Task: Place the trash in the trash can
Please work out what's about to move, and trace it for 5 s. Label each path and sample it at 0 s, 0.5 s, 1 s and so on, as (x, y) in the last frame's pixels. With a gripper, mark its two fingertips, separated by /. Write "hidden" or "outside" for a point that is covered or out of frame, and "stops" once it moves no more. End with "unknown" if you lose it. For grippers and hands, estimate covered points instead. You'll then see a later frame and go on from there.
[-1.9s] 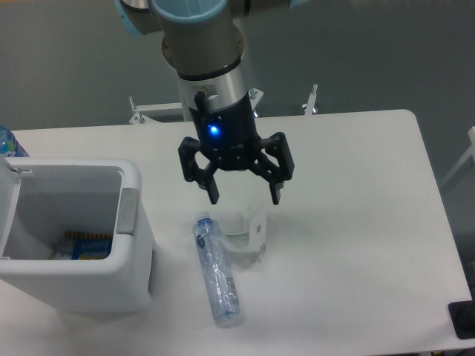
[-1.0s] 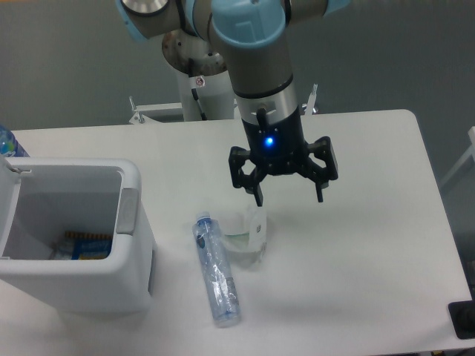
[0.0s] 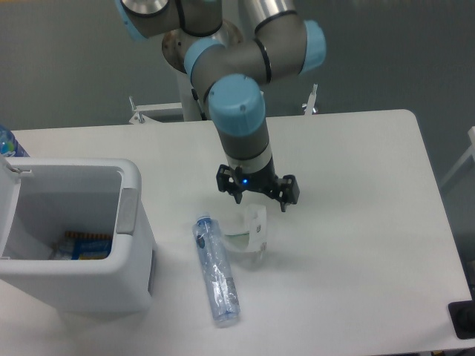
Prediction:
white plastic wrapper: (249, 235) (249, 235) (254, 239) (258, 246) (254, 257) (230, 260) (142, 236) (98, 233) (78, 236) (84, 243) (84, 243)
gripper: (283, 206)/(242, 198) (273, 225)/(235, 215) (257, 226)/(257, 226) (263, 224)/(263, 224) (274, 231)/(274, 231) (235, 221)/(235, 221) (145, 182)/(145, 182) (81, 177)/(81, 177) (102, 190)/(41, 161) (150, 196)/(88, 171) (240, 229)/(180, 226)

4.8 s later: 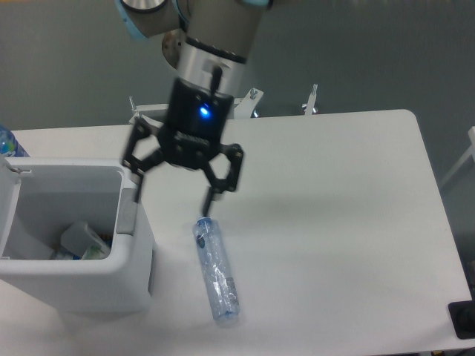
gripper: (202, 210)/(141, 197) (258, 248)/(202, 248) (268, 281)/(219, 283) (256, 296)/(211, 298) (255, 298)/(211, 301) (250, 302)/(208, 305) (246, 307)/(204, 310) (246, 307)/(205, 310) (246, 306)/(213, 310) (243, 306)/(215, 309) (241, 305)/(215, 307)

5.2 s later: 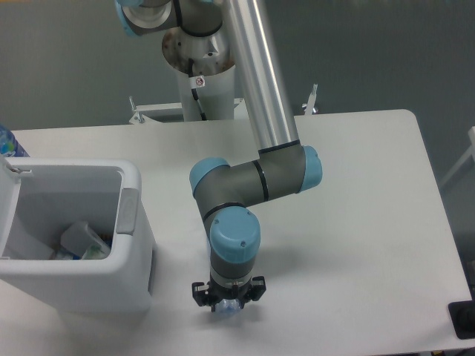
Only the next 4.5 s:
clear plastic bottle: (221, 266) (224, 266) (245, 284) (260, 291) (218, 264) (154, 237) (111, 231) (80, 234) (78, 248) (78, 248)
gripper: (241, 305)/(215, 308) (240, 304)/(216, 306) (256, 316)/(226, 318) (306, 328)/(266, 334) (244, 276)/(198, 276) (171, 259)/(123, 254) (73, 258)/(26, 249) (85, 254)/(10, 238) (185, 242)/(117, 244) (269, 214)/(210, 213)

